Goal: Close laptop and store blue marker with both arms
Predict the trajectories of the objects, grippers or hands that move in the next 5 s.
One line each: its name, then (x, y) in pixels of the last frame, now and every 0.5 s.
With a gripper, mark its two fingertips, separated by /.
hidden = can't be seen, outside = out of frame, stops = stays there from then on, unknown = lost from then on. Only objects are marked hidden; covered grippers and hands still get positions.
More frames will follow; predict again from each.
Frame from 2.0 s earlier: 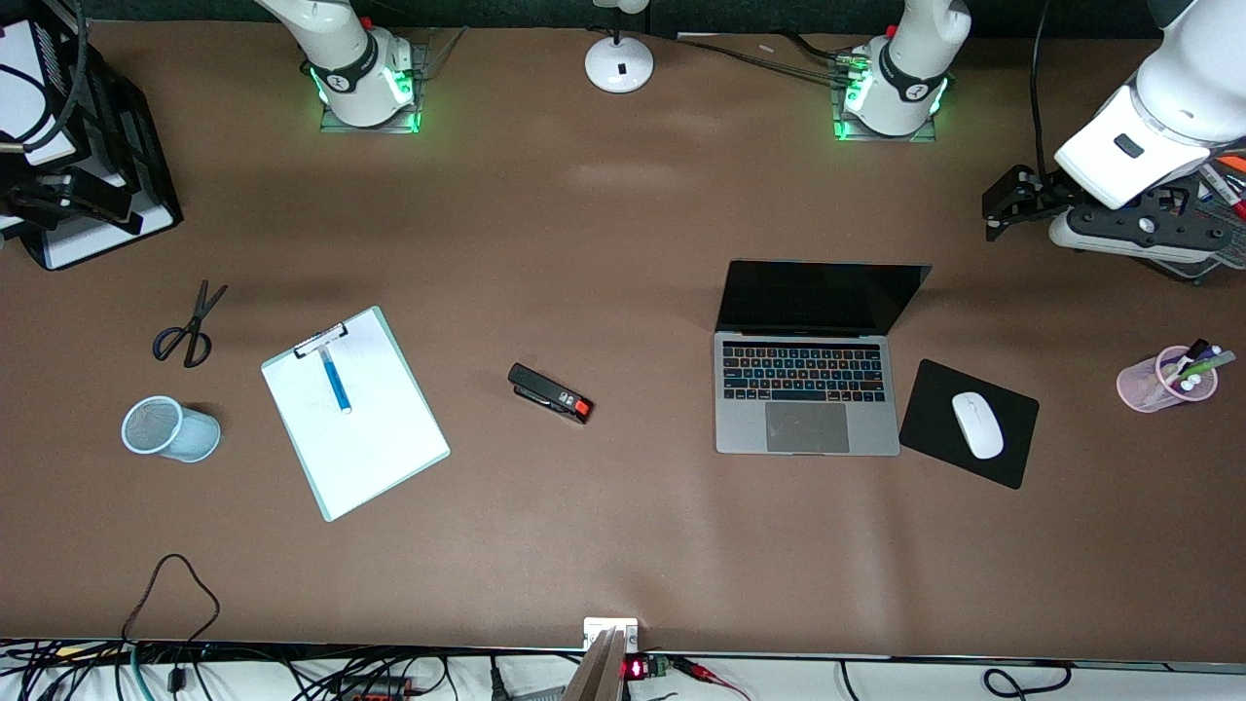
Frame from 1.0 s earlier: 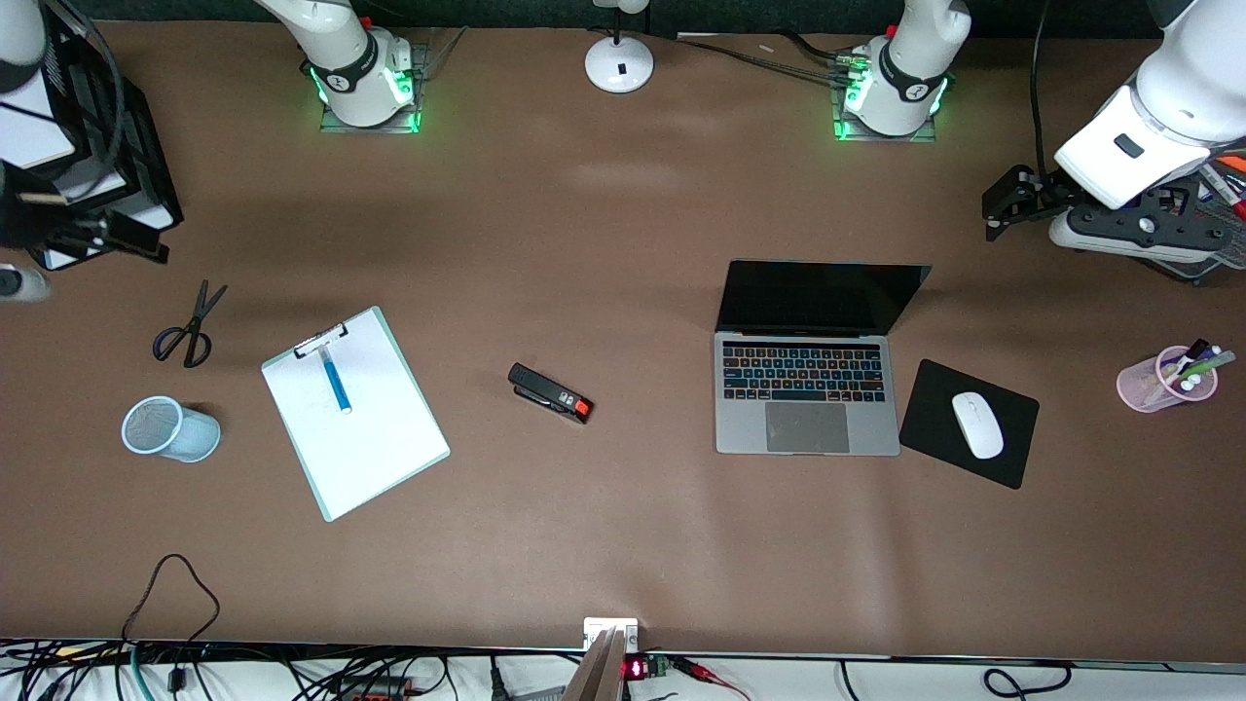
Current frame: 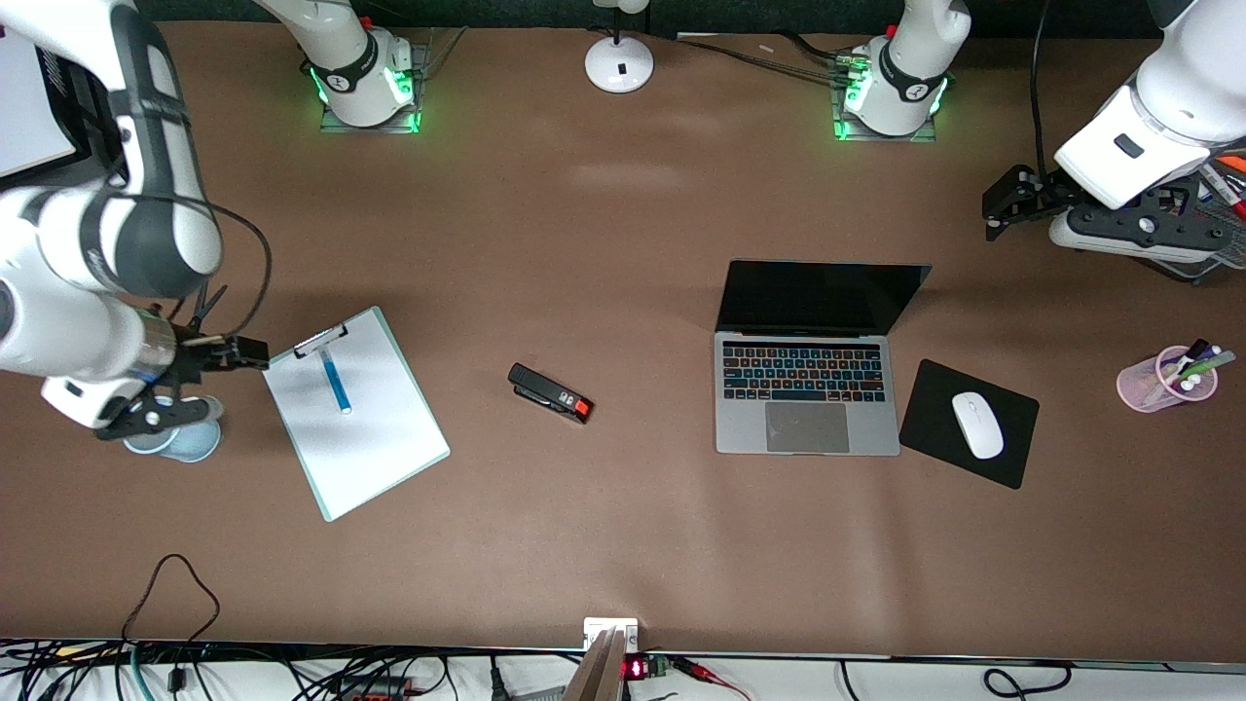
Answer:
robot's left gripper: (989, 234)/(1070, 245) (989, 234)/(1070, 245) (989, 234)/(1070, 245) (989, 234)/(1070, 245) (992, 234)/(1072, 245) (991, 236)/(1071, 246) (987, 238)/(1040, 245) (991, 233)/(994, 234) (963, 219)/(965, 220) (901, 226)/(902, 227) (847, 241)/(849, 241)
robot's right gripper: (199, 377)/(261, 363) (244, 396)/(298, 371) (278, 414)/(328, 387) (293, 421)/(335, 399) (306, 416)/(338, 399) (318, 414)/(344, 399) (320, 412)/(342, 400) (324, 411)/(346, 399) (330, 412)/(349, 402) (337, 410)/(347, 405) (338, 419)/(347, 414)

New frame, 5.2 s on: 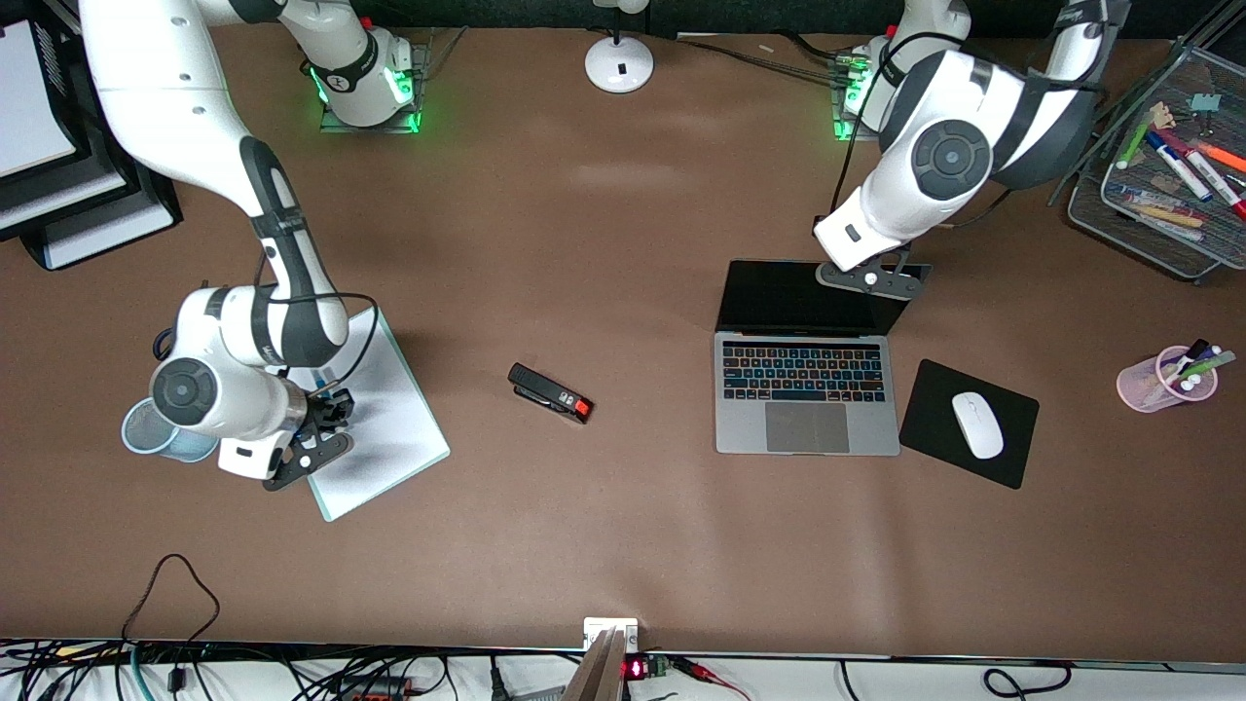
blue marker: (321, 395) (239, 405) (193, 399) (162, 391) (128, 382) (109, 384) (104, 394) (98, 405) (113, 409) (128, 412) (134, 414)
silver laptop: (812, 356) (812, 361) (810, 378) (809, 391) stops
robot's left gripper: (839, 247)/(841, 248) (830, 266)/(830, 266) (831, 301)/(832, 301) (826, 339)/(827, 339) (822, 379)/(822, 379) (821, 401)/(822, 402) (816, 417)/(816, 417) (810, 421)/(810, 421) stops
robot's right gripper: (331, 428)/(340, 422) (279, 431)/(289, 423) (229, 414)/(238, 405) (189, 400)/(195, 388) (146, 388)/(151, 375) (121, 384)/(127, 372) (124, 394)/(130, 382) (114, 406)/(120, 395) (130, 408)/(136, 398) (140, 409)/(145, 399) (147, 408)/(152, 398)

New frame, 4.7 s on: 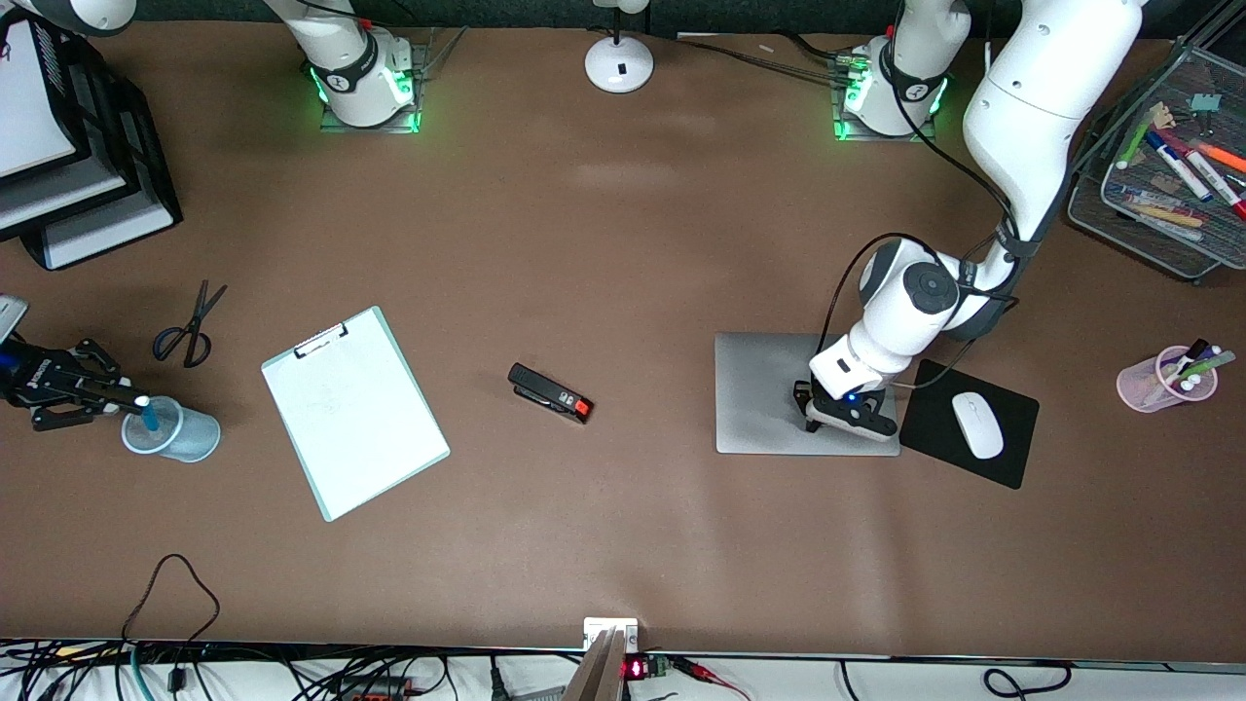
blue marker: (132, 413) (135, 415) (138, 417) (140, 419) (149, 419) (163, 421) stops
robot's left gripper: (807, 426)/(807, 426) (820, 430)/(820, 430) (840, 393)/(841, 393) (880, 329)/(881, 329) (937, 271)/(939, 271) (1016, 231)/(1024, 234) (1009, 222)/(1063, 236) (1019, 259)/(1099, 273) (1017, 254)/(1096, 267) stops
robot's right gripper: (147, 409)/(152, 399) (140, 410)/(145, 400) (152, 413)/(157, 403) (152, 418)/(157, 409) (161, 420)/(166, 410) (161, 422)/(168, 409) (136, 436)/(161, 384) (78, 412)/(106, 352) (68, 397)/(95, 330) (88, 389)/(116, 318) (146, 389)/(177, 319)

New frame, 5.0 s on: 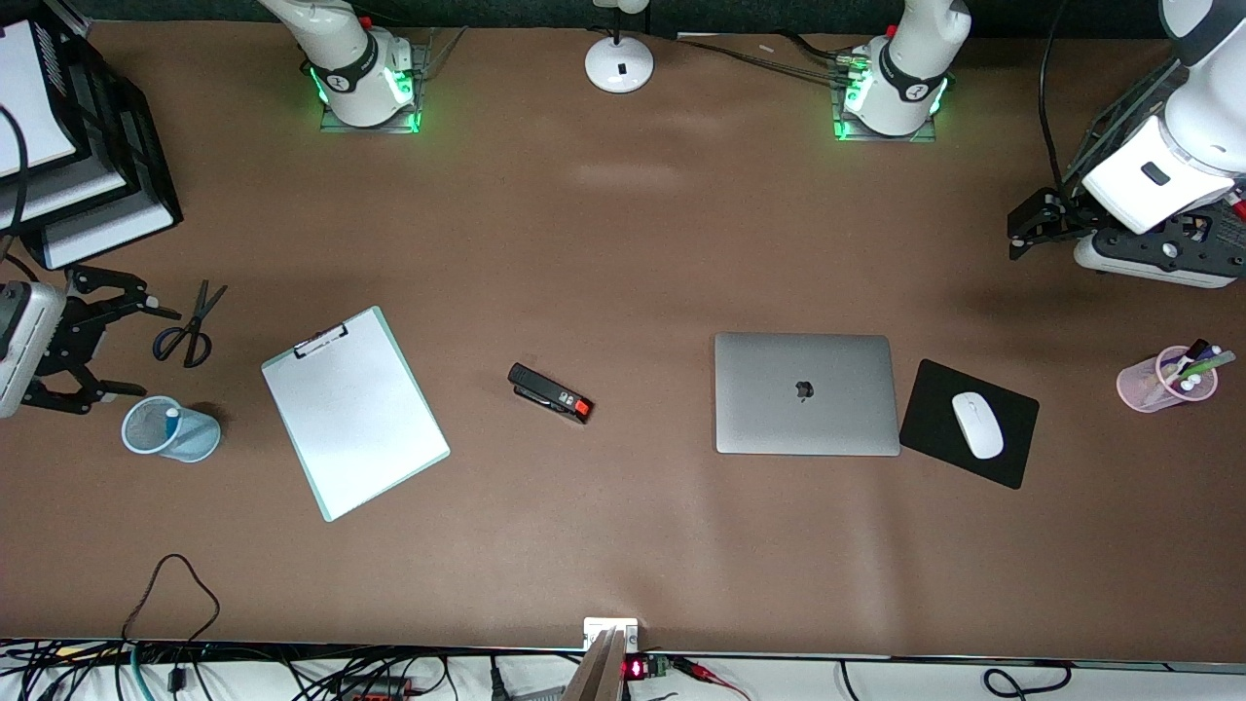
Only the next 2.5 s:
robot's right gripper: (145, 388)/(177, 318) (136, 345)/(191, 296) (151, 293)/(215, 274) (94, 253)/(167, 250) (41, 238)/(121, 239) (52, 228)/(130, 229)

